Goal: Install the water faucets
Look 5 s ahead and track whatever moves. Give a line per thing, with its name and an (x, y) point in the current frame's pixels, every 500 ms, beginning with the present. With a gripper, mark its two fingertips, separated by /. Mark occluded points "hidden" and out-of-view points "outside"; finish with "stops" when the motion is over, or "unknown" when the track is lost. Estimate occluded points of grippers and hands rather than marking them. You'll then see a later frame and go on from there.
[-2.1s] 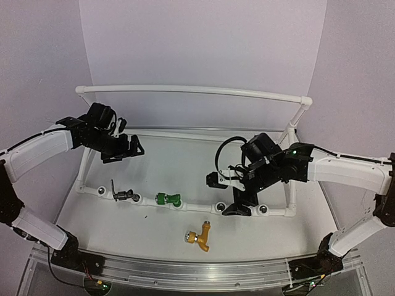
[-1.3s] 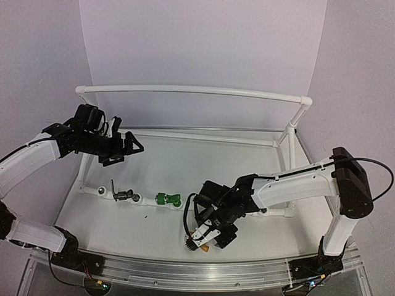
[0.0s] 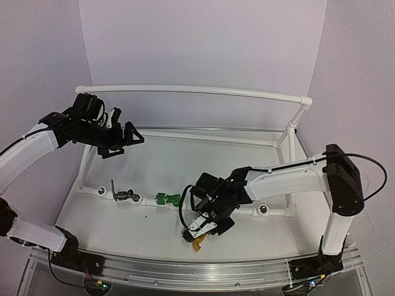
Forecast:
yellow faucet: (196, 236) (196, 190) (205, 147) (206, 152) (206, 152) (197, 153) (188, 153) (173, 144) (162, 139) (164, 148) (179, 172)
green faucet: (169, 199) (169, 199) (169, 199) (169, 199) (169, 199) (169, 199) (169, 199) (169, 199) (157, 196) (148, 194) (147, 194)
gray metal lever faucet: (123, 194) (123, 194) (123, 194) (123, 194) (123, 194) (123, 194) (123, 194) (123, 194) (115, 190) (108, 187) (107, 187)
left gripper: (144, 141)/(137, 139) (164, 127)/(156, 126) (198, 131)/(187, 129) (218, 153)/(205, 147) (210, 150)/(204, 148) (202, 153)/(195, 151) (193, 155)/(187, 155) (179, 146)/(172, 147) (168, 140)/(161, 142) (170, 149)/(163, 151) (185, 173)/(178, 175)
right gripper: (204, 232)/(201, 226) (207, 195)/(204, 188) (212, 161)/(212, 152) (211, 166)/(213, 157) (216, 172)/(217, 162) (229, 191)/(232, 183) (243, 211)/(246, 203) (232, 217)/(236, 207) (214, 211)/(219, 204) (217, 201)/(221, 196) (237, 210)/(241, 201)

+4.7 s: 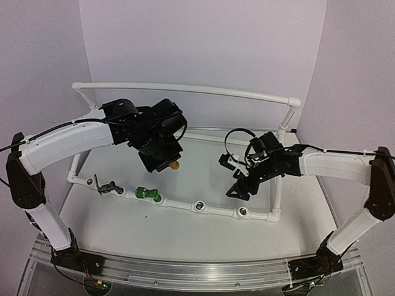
yellow faucet: (168, 157) (188, 185) (197, 190) (199, 193) (195, 196) (193, 197) (196, 196) (195, 195) (195, 194) (195, 196) (199, 198)
left gripper: (174, 158)/(167, 160) (194, 186)/(188, 188) (204, 191)/(197, 193) (205, 194)/(198, 196) (201, 196)/(194, 199) (200, 197)/(193, 200) (202, 196)/(195, 199) (201, 195)/(194, 198) (201, 194)/(194, 197) (201, 196)/(194, 199) (203, 198)/(197, 200)
right gripper: (226, 195)/(230, 190) (247, 223)/(251, 212) (251, 223)/(254, 211) (251, 220)/(253, 212) stops

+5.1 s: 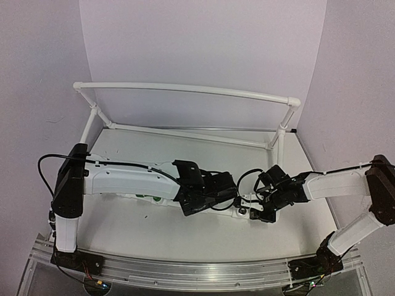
yellow faucet: (200, 199) (199, 199) (198, 199) (197, 199) (200, 196) (203, 179) (210, 175) (214, 175) (216, 177) stops
left gripper: (204, 198)/(197, 200) (203, 198)/(196, 201) (202, 199)/(195, 201) (201, 199)/(194, 201) (203, 196)/(197, 199) (211, 181)/(205, 179) (218, 177)/(212, 174) (224, 176)/(216, 173) (221, 176)/(212, 171) (222, 179)/(213, 174) (226, 184)/(217, 179)
right gripper: (250, 218)/(252, 212) (250, 218)/(252, 212) (250, 218)/(252, 212) (250, 218)/(252, 212) (249, 222)/(252, 210) (233, 197)/(234, 176) (227, 192)/(227, 174) (224, 192)/(226, 180) (226, 194)/(228, 182) stops

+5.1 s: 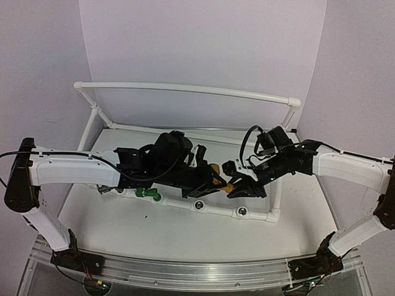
yellow faucet: (217, 180) (217, 181) (215, 183) (201, 187) (198, 190) (198, 193) (197, 194) stops
left gripper: (226, 184)/(218, 179) (226, 185)/(218, 180) (224, 188)/(216, 184) (208, 191)/(200, 190) (205, 194)/(197, 194) (203, 197)/(196, 197) stops
right gripper: (227, 196)/(229, 184) (227, 197)/(229, 184) (228, 203)/(226, 186) (238, 219)/(239, 207) (241, 220)/(243, 210) stops

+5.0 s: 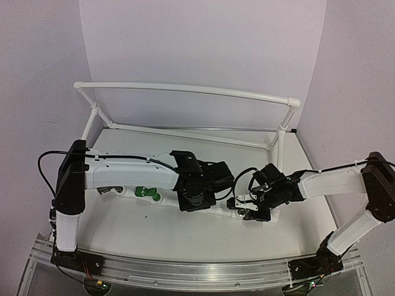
yellow faucet: (198, 197) (199, 196) (199, 196) (200, 196) (202, 197) (203, 198) (204, 199) (204, 201) stops
left gripper: (202, 199)/(195, 200) (202, 199)/(195, 199) (202, 199)/(195, 198) (202, 200)/(196, 197) (202, 200)/(196, 197) (202, 201)/(197, 196) (200, 205)/(198, 195) (198, 213)/(197, 191) (197, 214)/(195, 189) (198, 204)/(193, 194) (191, 192)/(188, 188)
right gripper: (243, 219)/(246, 212) (243, 219)/(246, 212) (243, 219)/(246, 212) (243, 219)/(246, 212) (243, 219)/(246, 212) (243, 219)/(246, 212) (243, 219)/(246, 212) (243, 219)/(246, 212) (243, 219)/(246, 212) (236, 223)/(240, 211) (225, 202)/(229, 198)

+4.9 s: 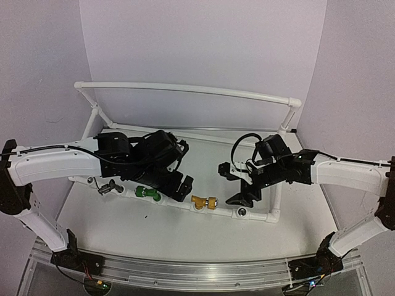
yellow faucet: (205, 202) (205, 202) (205, 203) (204, 205) (200, 209) (200, 209) (199, 210) (201, 207) (204, 205) (204, 205) hidden
left gripper: (191, 191)/(188, 187) (190, 199)/(188, 195) (190, 206)/(188, 202) (190, 206)/(188, 202) (194, 201)/(193, 197) (193, 199)/(191, 195) (197, 198)/(195, 194) (195, 189)/(192, 186) (197, 194)/(194, 191) (207, 216)/(205, 212) (212, 219)/(209, 215)
right gripper: (226, 202)/(230, 199) (221, 199)/(223, 194) (216, 196)/(216, 190) (212, 200)/(212, 194) (208, 215)/(207, 209) (210, 220)/(209, 214) (207, 227)/(206, 220) (206, 221)/(204, 208) (207, 204)/(205, 187) (203, 184)/(206, 174) (198, 189)/(193, 179)

